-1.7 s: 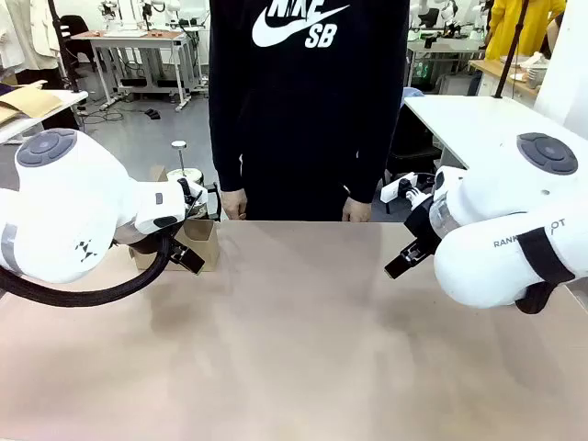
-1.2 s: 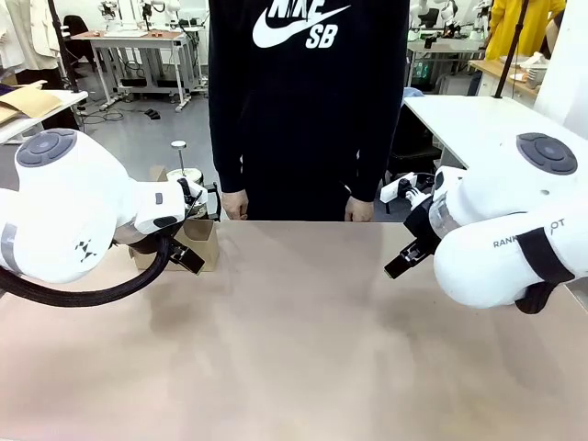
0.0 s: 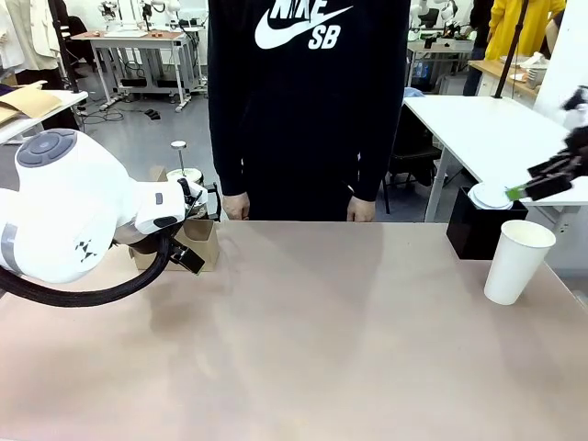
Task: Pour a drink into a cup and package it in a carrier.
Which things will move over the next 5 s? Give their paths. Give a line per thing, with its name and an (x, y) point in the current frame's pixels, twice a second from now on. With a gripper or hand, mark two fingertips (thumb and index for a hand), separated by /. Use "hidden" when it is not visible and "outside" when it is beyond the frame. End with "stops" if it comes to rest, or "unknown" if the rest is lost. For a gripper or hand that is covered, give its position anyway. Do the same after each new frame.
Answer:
glass French press: (191, 202) (191, 202) (191, 202) (190, 202) (190, 202) (190, 202) (190, 202) (190, 202) (190, 202) (195, 184) (202, 163)
hand on the left: (247, 219)/(241, 229) (226, 183)/(216, 197) (210, 169)/(205, 184) (198, 168)/(203, 183) (190, 168)/(202, 183) (190, 168)/(202, 183) (190, 169)/(202, 184) (191, 170)/(203, 184) (193, 173)/(204, 185) (192, 151)/(193, 164) (193, 127)/(186, 140)
hand on the right: (350, 219)/(356, 229) (345, 183)/(347, 195) (294, 163)/(289, 174) (214, 155)/(197, 161) (165, 151)/(142, 154) (166, 155)/(143, 160) (168, 161)/(146, 166) (170, 160)/(152, 168) (172, 156)/(164, 168) (180, 137)/(170, 150) (189, 115)/(176, 128)
robot's right gripper: (532, 176)/(510, 195) (538, 178)/(518, 199) (557, 141)/(538, 162) outside outside outside (584, 246)/outside (563, 260)/(570, 287) (544, 242)/(547, 267) (531, 251)/(534, 274) (520, 251)/(519, 272)

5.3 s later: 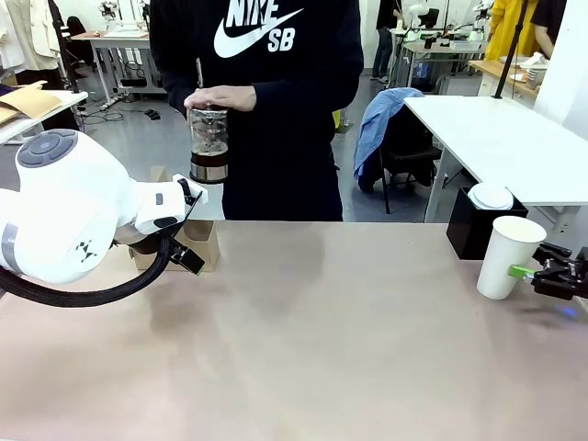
white paper cup: (509, 256) (508, 256) (507, 257) (502, 248) (452, 199) (393, 187) (371, 193) (367, 198) stops
glass French press: (209, 143) (230, 139) (243, 130) (259, 126) (275, 120) (295, 121) (317, 133) (330, 146) (333, 149) (337, 150) (340, 149)
hand on the left: (198, 107)/(191, 119) (217, 102)/(211, 116) (229, 95)/(224, 111) (243, 91)/(240, 109) (259, 85)/(256, 104) (277, 85)/(278, 103) (310, 100)/(304, 114) (336, 112)/(327, 125) (347, 117)/(338, 128) (355, 117)/(348, 130) (361, 114)/(355, 129)
hand on the right: (198, 92)/(185, 104) (229, 83)/(217, 92) (247, 72)/(236, 80) (263, 65)/(257, 76) (277, 60)/(278, 69) (300, 58)/(306, 71) (324, 75)/(338, 90) (338, 95)/(361, 112) (342, 103)/(368, 125) (347, 109)/(372, 134) (351, 112)/(376, 138)
robot's right gripper: (512, 250)/(511, 270) (495, 250)/(495, 270) (490, 251)/(491, 268) (488, 247)/(488, 263) (445, 196)/(435, 207) (382, 178)/(368, 186) (362, 192)/(348, 200) stops

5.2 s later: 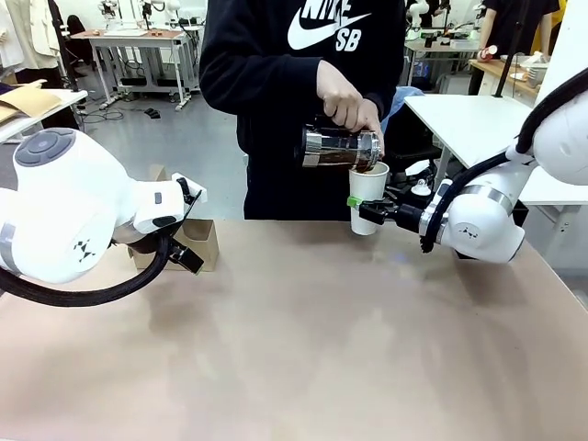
glass French press: (341, 148) (338, 152) (317, 160) (254, 176) (194, 197) (187, 201) stops
white plastic lid: hidden hidden hidden hidden hidden hidden hidden hidden (425, 115) (401, 141) (376, 167)
hand on the left: (364, 113)/(356, 129) (352, 117)/(345, 132) (309, 120)/(305, 142) (243, 140)/(237, 157) (196, 161)/(183, 170) (209, 187)/(198, 195) (243, 215)/(237, 225) (290, 206)/(286, 225) (347, 180)/(350, 227) (350, 180)/(352, 226) (352, 179)/(353, 225)
hand on the right: (353, 113)/(377, 139) (346, 106)/(372, 131) (317, 107)/(324, 121) (256, 130)/(243, 138) (196, 148)/(184, 162) (237, 144)/(227, 159) (370, 150)/(371, 167) (453, 146)/(465, 166) (414, 99)/(434, 128) (386, 129)/(399, 152) (358, 159)/(363, 176)

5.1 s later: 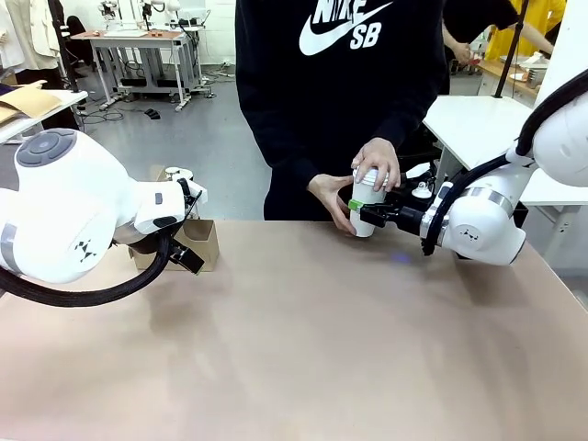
white paper cup: (367, 201) (367, 200) (367, 199) (367, 199) (373, 173) (378, 136) (384, 108) (388, 101) stops
glass French press: (187, 201) (187, 201) (187, 201) (187, 201) (229, 197) (310, 183) (402, 154) (437, 136) hidden hidden hidden
white plastic lid: (371, 173) (372, 172) (372, 172) (372, 172) (377, 142) (381, 98) (388, 63) (394, 54) stops
hand on the left: (353, 179)/(354, 225) (304, 192)/(307, 216) (234, 209)/(234, 218) (186, 168)/(166, 172) (229, 159)/(214, 164) (304, 156)/(296, 165) (389, 149)/(384, 160) (425, 140)/(418, 149) outside outside outside
hand on the right: (353, 165)/(356, 181) (376, 176)/(386, 188) (356, 186)/(361, 200) (345, 211)/(337, 219) (350, 191)/(343, 199) (353, 179)/(347, 187) outside outside outside outside outside
robot's left gripper: (200, 271)/(170, 251) (200, 271)/(170, 251) (200, 271)/(170, 251) (200, 271)/(170, 251) (200, 271)/(170, 251) (201, 271)/(170, 251) (201, 271)/(170, 251) (201, 271)/(170, 251) (201, 271)/(170, 251) (195, 264)/(164, 245) (170, 212)/(132, 198)
robot's right gripper: (365, 195)/(350, 203) (364, 195)/(349, 203) (364, 195)/(349, 203) (364, 195)/(349, 203) (366, 180)/(352, 189) (373, 132)/(357, 142) (376, 96)/(360, 107) stops

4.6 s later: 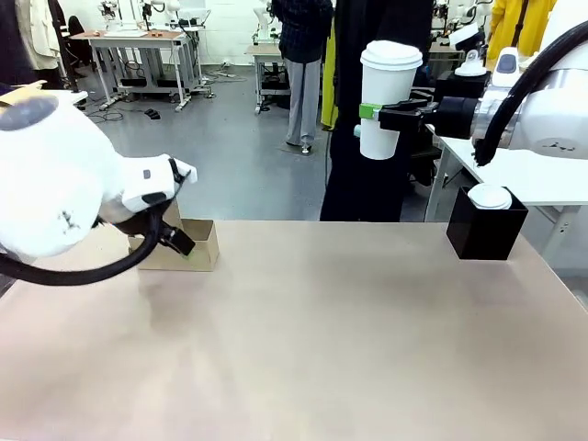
cardboard cup carrier: (174, 235) (174, 235) (174, 235) (174, 235) (174, 235) (172, 235) (167, 237) (170, 235) (187, 229) (244, 250) (279, 291)
white paper cup with lid: hidden (147, 223) (147, 223) (147, 223) (147, 223) (145, 223) (143, 221) (144, 220) (159, 212) (214, 233) (253, 273)
robot's left gripper: (192, 258)/(160, 239) (163, 199)/(123, 186) (166, 173)/(125, 166) (177, 175)/(137, 170) (169, 185)/(155, 183) (164, 183)/(163, 183) (165, 186)/(164, 186) (166, 187)/(164, 187) (176, 166)/(175, 166) (246, 189)/(244, 189) (286, 232)/(285, 232)

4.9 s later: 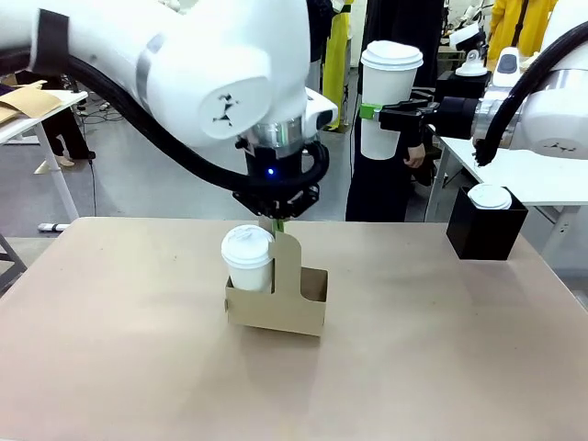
white paper cup: (387, 102) (387, 102) (387, 102) (387, 102) (379, 125) (372, 148) (364, 174) (357, 196) (351, 215) (342, 233) (330, 251)
white plastic lid: (391, 55) (391, 55) (391, 55) (391, 55) (383, 80) (375, 105) (368, 132) (362, 155) (357, 174) (348, 193) (335, 211)
cardboard cup carrier: (277, 289) (287, 300) stops
white paper cup with lid: (251, 270) (260, 282) (262, 287) stops
hand on the left: (405, 161)/(412, 167) outside (361, 153)/(357, 163) outside outside outside (264, 187)/(263, 195) (254, 196)/(252, 204) (239, 209)/(235, 218) (235, 218)/(229, 228) (240, 217)/(235, 227)
hand on the right: outside outside (408, 136)/(412, 142) outside outside outside outside outside outside outside (364, 215)/(370, 223)
robot's left gripper: (282, 227)/(281, 227) (293, 240)/(292, 240) (297, 246)/(296, 246) (303, 246)/(291, 245) (310, 239)/(280, 237) (292, 202)/(247, 196) (208, 220)/(175, 201) (209, 220)/(176, 201) (171, 232)/(146, 211) (124, 235)/(113, 207) (122, 238)/(112, 211)
robot's right gripper: (378, 98)/(362, 109) (378, 98)/(362, 109) (378, 98)/(362, 109) (378, 98)/(362, 109) (375, 103)/(360, 114) (357, 142)/(351, 154) (344, 175)/(347, 188) (345, 175)/(348, 189) (330, 196)/(342, 216) (319, 228)/(336, 248) (307, 243)/(323, 264)

